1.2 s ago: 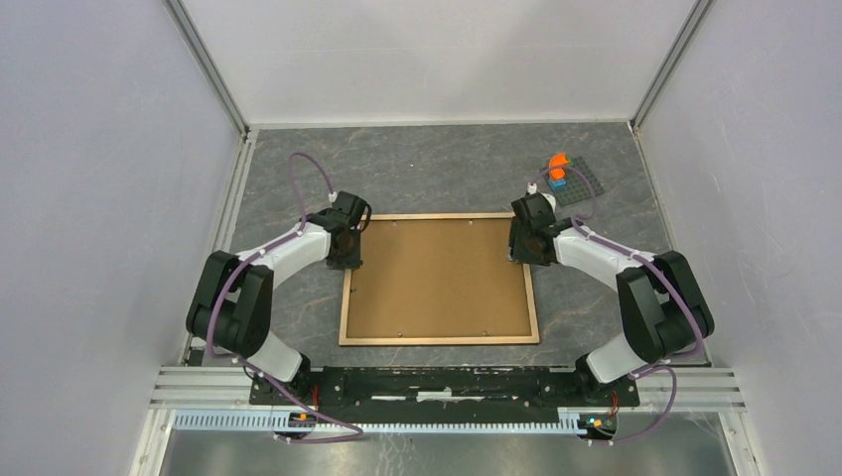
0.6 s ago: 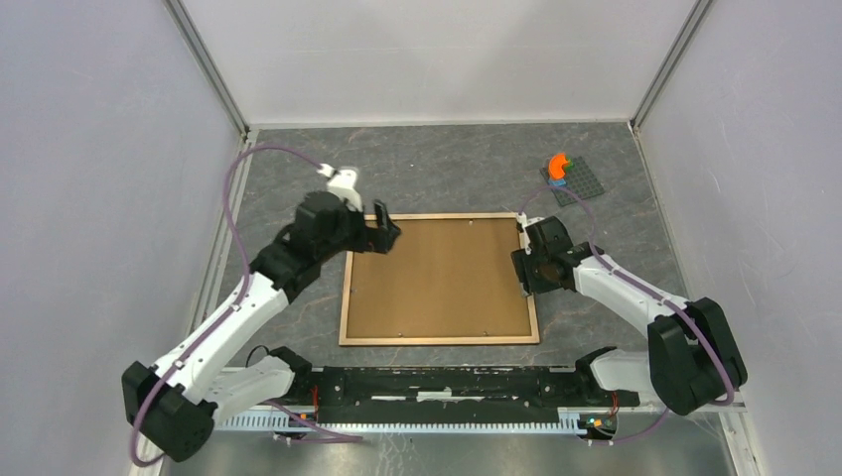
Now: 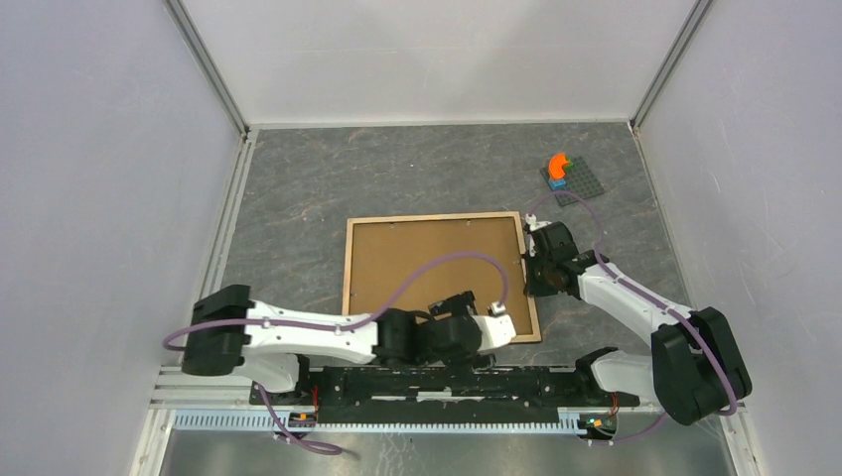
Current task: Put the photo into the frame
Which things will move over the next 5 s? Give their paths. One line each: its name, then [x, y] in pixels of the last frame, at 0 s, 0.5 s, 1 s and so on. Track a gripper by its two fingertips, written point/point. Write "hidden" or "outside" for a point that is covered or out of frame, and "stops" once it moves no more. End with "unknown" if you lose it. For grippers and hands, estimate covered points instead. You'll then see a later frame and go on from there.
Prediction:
picture frame: [439, 277] [434, 269] [432, 258] [423, 217] [340, 148] [303, 153] [302, 170] [308, 171] [315, 179] stops
robot's left gripper: [458, 309]/[472, 349] [470, 316]/[472, 353] [463, 303]/[463, 310] [442, 233]/[447, 241] [327, 135]/[338, 135] [255, 170]/[259, 163] [264, 200]/[263, 194] [272, 203]/[270, 197] [270, 237]/[272, 205] [306, 215]/[331, 189] [303, 177]/[338, 183]
robot's right gripper: [528, 291]/[528, 291] [523, 280]/[523, 280] [522, 270]/[522, 270] [543, 154]/[584, 152] [573, 162]/[616, 164] [558, 180]/[599, 180] [548, 200]/[587, 199] [545, 204]/[583, 203] [543, 206]/[581, 204] [543, 206]/[586, 199] [561, 192]/[608, 181]

